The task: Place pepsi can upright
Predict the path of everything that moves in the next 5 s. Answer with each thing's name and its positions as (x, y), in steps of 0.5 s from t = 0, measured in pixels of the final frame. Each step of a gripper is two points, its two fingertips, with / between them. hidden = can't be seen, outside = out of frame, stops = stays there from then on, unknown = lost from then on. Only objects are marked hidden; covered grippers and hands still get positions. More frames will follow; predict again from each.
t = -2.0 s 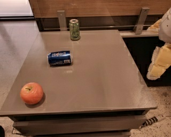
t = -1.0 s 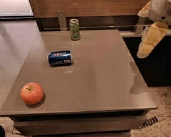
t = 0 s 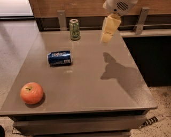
robot gripper with yellow fingers: (104, 43)/(103, 6) (92, 47)/(92, 10) (79, 50)/(80, 14) (76, 52)/(77, 16) (69, 55)/(69, 22) (67, 59)/(67, 28) (64, 63)/(64, 33) (61, 67)/(60, 39) (59, 71)/(59, 44) (59, 68)/(58, 50) (58, 66)/(58, 52)

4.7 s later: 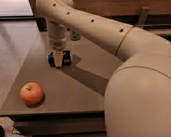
blue Pepsi can: (60, 58) (60, 58) (60, 58) (60, 56) (61, 51) (60, 47) (59, 43) (58, 40) (57, 39) stops
robot gripper with yellow fingers: (59, 66)/(58, 52) (58, 66)/(58, 52) (58, 66)/(58, 52) (58, 64)/(58, 50) (59, 59)/(60, 45) (57, 55)/(58, 41) (56, 51)/(57, 37) (54, 48)/(56, 34) (51, 46)/(54, 32) (49, 44)/(53, 30) (49, 45)/(52, 31)

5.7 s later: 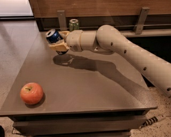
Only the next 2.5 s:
blue Pepsi can: (57, 42) (57, 46) (57, 49) (59, 51) stops
robot gripper with yellow fingers: (50, 47)/(53, 33) (49, 50)/(53, 37) (50, 53)/(53, 40) (52, 54)/(55, 43) (53, 55)/(57, 44) (53, 55)/(57, 44)

